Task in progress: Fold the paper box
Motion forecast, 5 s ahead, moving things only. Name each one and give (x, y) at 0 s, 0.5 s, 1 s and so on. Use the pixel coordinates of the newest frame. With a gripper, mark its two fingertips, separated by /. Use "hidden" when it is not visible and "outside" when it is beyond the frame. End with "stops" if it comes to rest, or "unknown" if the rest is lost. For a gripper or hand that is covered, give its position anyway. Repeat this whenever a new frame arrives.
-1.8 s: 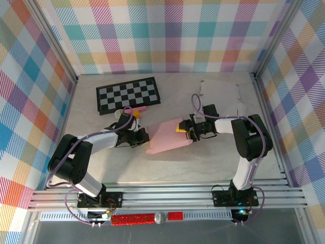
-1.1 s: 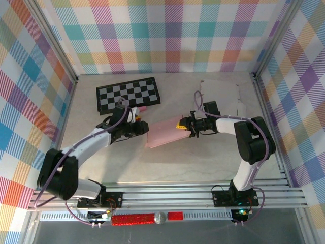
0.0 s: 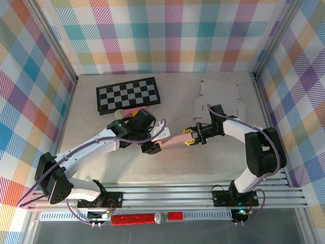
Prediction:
robot's left gripper: (157, 138)/(160, 148) (160, 140)/(162, 150) (163, 139)/(164, 147) (163, 139)/(166, 146) (164, 138)/(167, 144) (165, 138)/(167, 144) (165, 138)/(167, 143) (165, 138)/(166, 143) (159, 140)/(160, 145) (156, 142)/(157, 146) (155, 142)/(157, 146)
robot's right gripper: (182, 136)/(184, 142) (183, 139)/(185, 145) (191, 136)/(193, 147) (208, 122)/(210, 132) (186, 134)/(191, 141) (185, 133)/(189, 139) (185, 133)/(186, 136) (186, 133)/(192, 139) (199, 120)/(206, 122) (193, 128)/(199, 126) (188, 129)/(193, 127)

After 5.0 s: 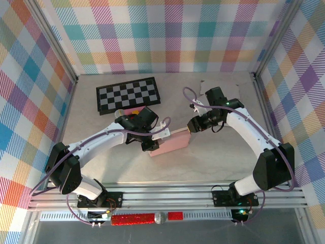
robot's left gripper: (155, 142)/(157, 146) (156, 142)/(157, 146) (155, 142)/(157, 146) (155, 142)/(157, 146) (156, 141)/(158, 145) (156, 139)/(158, 145) (153, 134)/(158, 142) (151, 129)/(159, 138) (146, 129)/(151, 133) (142, 139)/(148, 143) (143, 135)/(149, 138)

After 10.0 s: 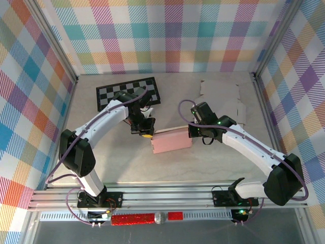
robot's left gripper: (151, 136)/(151, 136) (151, 137)/(151, 137) (151, 134)/(151, 134) (150, 138)/(150, 138) (150, 139)/(150, 139) (150, 140)/(150, 140) (151, 141)/(151, 141) (151, 142)/(151, 142) (150, 142)/(153, 142) (144, 137)/(151, 133) (147, 142)/(152, 138)
robot's right gripper: (192, 129)/(192, 129) (192, 129)/(192, 129) (191, 130)/(192, 130) (191, 130)/(191, 130) (191, 131)/(192, 130) (188, 127)/(199, 134) (189, 130)/(194, 144) (189, 126)/(192, 139) stops

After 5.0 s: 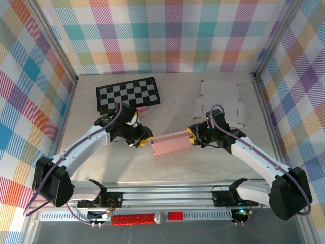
pink paper box: (173, 143) (173, 143) (172, 143) (172, 143) (172, 143) (172, 144) (172, 144) (173, 145) (172, 146) (171, 146) (166, 146)
robot's left gripper: (147, 142)/(152, 138) (148, 143)/(152, 140) (148, 144)/(151, 142) (149, 144)/(151, 143) (149, 144)/(151, 143) (149, 144)/(151, 143) (151, 144)/(152, 144) (151, 144)/(152, 144) (152, 148)/(153, 148) (151, 149)/(152, 149) (137, 156)/(142, 155)
robot's right gripper: (188, 131)/(190, 137) (188, 131)/(190, 138) (188, 132)/(190, 139) (193, 128)/(196, 137) (193, 135)/(196, 142) (193, 137)/(197, 144) (193, 137)/(197, 142) (193, 134)/(198, 147) (188, 134)/(192, 147) (187, 138)/(189, 148) (180, 142)/(186, 153)

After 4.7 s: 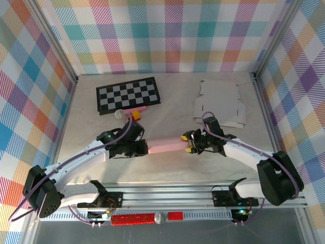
pink paper box: (167, 145) (165, 146) (164, 147) (156, 147) (131, 146) (118, 146) stops
white cardboard box blank: (219, 104) (219, 104) (219, 104) (219, 104) (219, 104) (219, 104) (218, 105) (214, 106) (197, 125) (194, 128) (194, 128)
robot's left gripper: (144, 151)/(146, 151) (137, 155)/(143, 153) (150, 134)/(156, 131) (147, 132)/(153, 130) (126, 132)/(133, 131) (122, 138)/(132, 136) (154, 130)/(161, 127) (167, 129)/(174, 125) (164, 135)/(169, 129) (163, 141)/(166, 134) (165, 140)/(167, 134)
robot's right gripper: (182, 138)/(185, 146) (183, 142)/(192, 152) (176, 138)/(186, 142) (171, 146)/(178, 147) (145, 143)/(150, 144) (138, 138)/(147, 140) (205, 104)/(211, 111) (209, 116)/(215, 123) (187, 135)/(193, 141) (190, 125)/(196, 132) (193, 127)/(199, 134)

